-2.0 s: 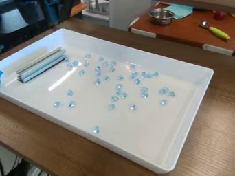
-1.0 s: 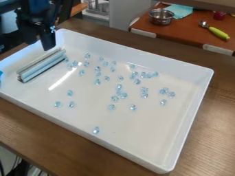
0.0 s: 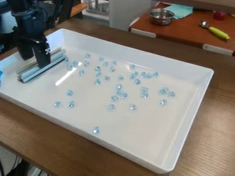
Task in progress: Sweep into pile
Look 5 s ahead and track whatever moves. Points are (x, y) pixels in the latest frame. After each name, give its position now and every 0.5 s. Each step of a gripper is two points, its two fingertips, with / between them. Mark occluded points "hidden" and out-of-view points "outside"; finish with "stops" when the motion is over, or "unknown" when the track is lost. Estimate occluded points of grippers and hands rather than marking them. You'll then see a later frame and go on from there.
aluminium extrusion bar: (42, 65) (42, 66) (39, 71) (39, 75) (40, 79) (47, 83) (64, 83) (94, 86) (124, 87) (151, 89) (164, 90)
light blue crystal beads: (114, 83) (114, 83) (115, 83) (115, 83) (115, 83) (115, 83) (115, 83) (119, 83) (127, 84) (138, 84) (145, 86)
black robot gripper: (27, 58)/(44, 67) (27, 66)/(39, 74) (24, 72)/(36, 81) (25, 77)/(38, 85) (25, 82)/(40, 89) (34, 87)/(49, 92) (52, 90)/(68, 93) (86, 94)/(102, 95) (118, 96)/(135, 95) (145, 100)/(162, 98) (159, 101)/(176, 98)

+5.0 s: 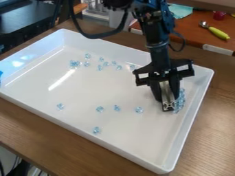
aluminium extrusion bar: (164, 90) (126, 52) (79, 46) (63, 68) (59, 83) (60, 91) (71, 100) (84, 110) (106, 109) (129, 105) (150, 99)
light blue crystal beads: (145, 86) (146, 86) (146, 86) (146, 86) (146, 86) (146, 86) (146, 87) (148, 89) (149, 87) (150, 85) (151, 83)
black robot gripper: (159, 101)/(176, 98) (121, 65)/(138, 60) (71, 55)/(88, 53) (54, 76)/(70, 78) (50, 91)/(65, 94) (50, 99)/(66, 103) (61, 108)/(77, 112) (74, 120)/(91, 123) (96, 119)/(114, 121) (121, 115)/(139, 114) (143, 111)/(161, 107)

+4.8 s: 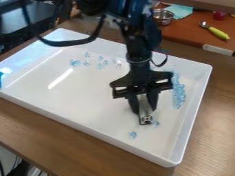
aluminium extrusion bar: (143, 102) (154, 93) (137, 78) (98, 55) (53, 38) (41, 44) (49, 56) (60, 61) (75, 63) (99, 69) (121, 75)
light blue crystal beads: (151, 83) (152, 83) (153, 83) (153, 83) (153, 83) (153, 83) (153, 83) (153, 83) (154, 83) (158, 84) (164, 86)
black robot gripper: (136, 113)/(153, 111) (147, 105)/(165, 101) (131, 89)/(149, 85) (90, 64)/(107, 62) (44, 45)/(59, 46) (31, 51)/(46, 53) (39, 62)/(53, 65) (50, 67)/(63, 70) (65, 69)/(78, 73) (89, 75)/(102, 80) (112, 82)/(125, 87)

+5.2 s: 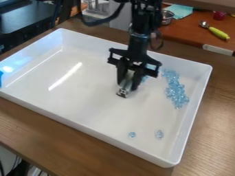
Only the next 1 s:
aluminium extrusion bar: (129, 78) (151, 83) (170, 89)
light blue crystal beads: (166, 86) (174, 89) (185, 93)
black robot gripper: (120, 85)/(134, 90) (141, 91)/(156, 95) (159, 97)/(175, 101)

